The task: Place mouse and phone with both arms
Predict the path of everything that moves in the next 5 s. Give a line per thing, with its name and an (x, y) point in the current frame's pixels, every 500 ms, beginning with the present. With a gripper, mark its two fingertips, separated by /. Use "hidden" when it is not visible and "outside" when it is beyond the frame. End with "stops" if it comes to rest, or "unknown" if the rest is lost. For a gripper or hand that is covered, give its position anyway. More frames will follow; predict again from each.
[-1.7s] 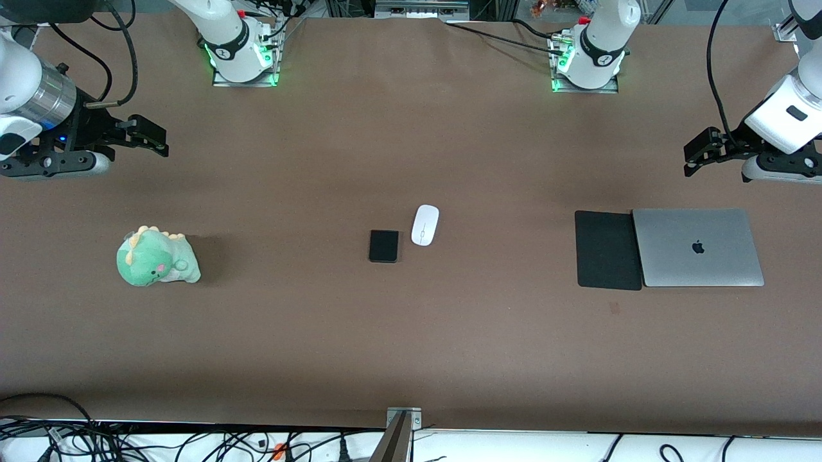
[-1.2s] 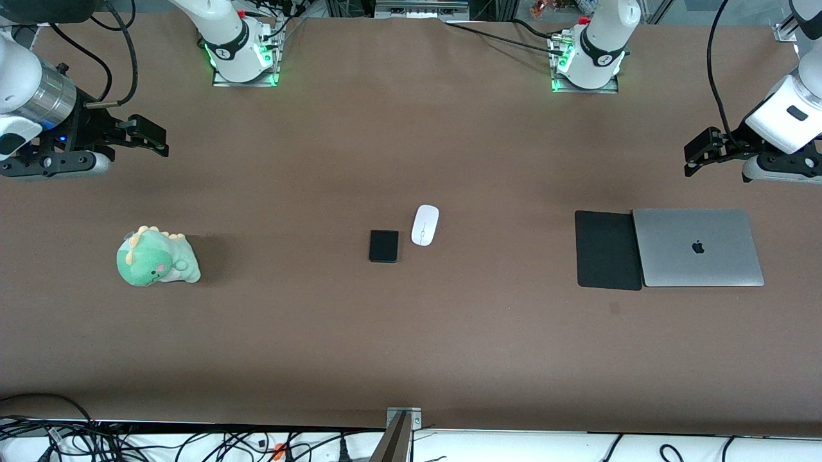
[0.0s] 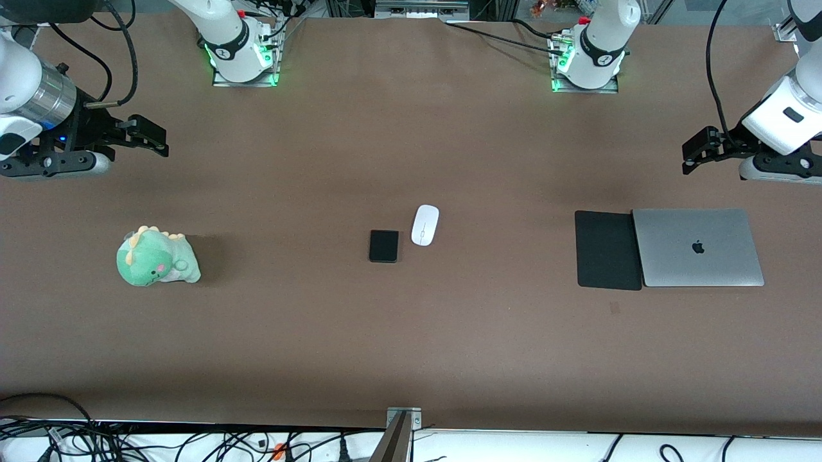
white computer mouse: (425, 225) (425, 225) (425, 225) (425, 225) (425, 225) (425, 225) (425, 225) (425, 225) hidden (602, 231) (603, 235)
robot's left gripper: (686, 170)/(739, 175) (642, 176)/(688, 183) (547, 200)/(584, 215) (450, 207)/(484, 221) (410, 211)/(441, 221) (409, 218)/(439, 230) (411, 219)/(438, 230) (418, 226)/(438, 234) (487, 227)/(512, 230) (578, 233)/(605, 235) (595, 242)/(619, 246)
robot's right gripper: (117, 157)/(165, 152) (117, 157)/(165, 152) (117, 157)/(166, 152) (118, 157)/(166, 153) (121, 158)/(169, 153) (121, 158)/(169, 154) (125, 160)/(173, 156) (135, 166)/(183, 161) (161, 174)/(208, 171) (257, 204)/(298, 210) (344, 232)/(378, 242)

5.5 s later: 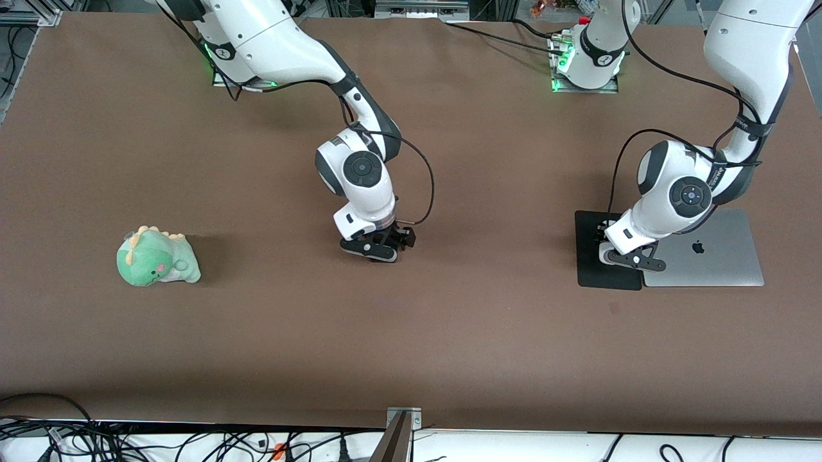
small black phone: (384, 246) (384, 246) (384, 246) (380, 248) (345, 253) (277, 258) (258, 253) (248, 254) stops
robot's left gripper: (598, 241)/(620, 246) (593, 240)/(620, 245) (594, 242)/(628, 249) (637, 226)/(680, 233) (690, 228)/(744, 233) (700, 208)/(754, 213) (704, 179)/(758, 181) (699, 176)/(753, 179) (693, 172)/(747, 175) stops
robot's right gripper: (370, 239)/(402, 246) (368, 243)/(401, 249) (367, 244)/(399, 249) (369, 245)/(396, 249) (331, 257)/(359, 258) (251, 260)/(281, 257) (244, 254)/(271, 251) (231, 255)/(258, 252) (216, 255)/(251, 256) (178, 221)/(219, 222) (154, 183)/(198, 184)

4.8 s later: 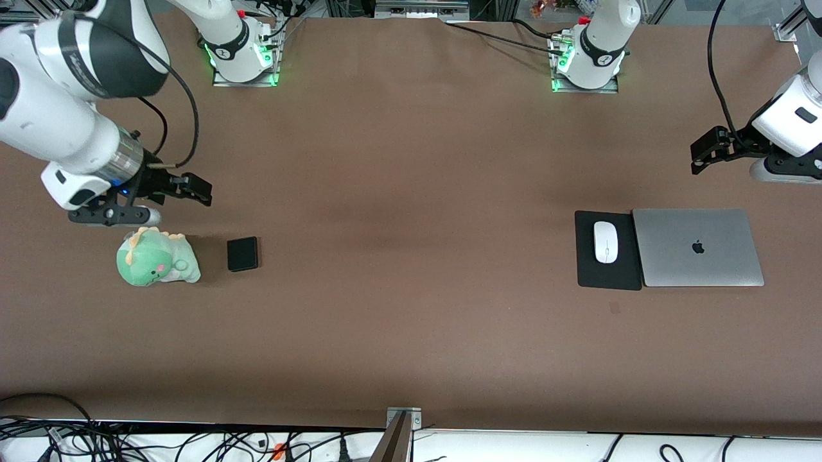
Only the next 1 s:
robot's right gripper: (164, 200)/(207, 201) (146, 167)/(191, 168) (134, 153)/(179, 153)

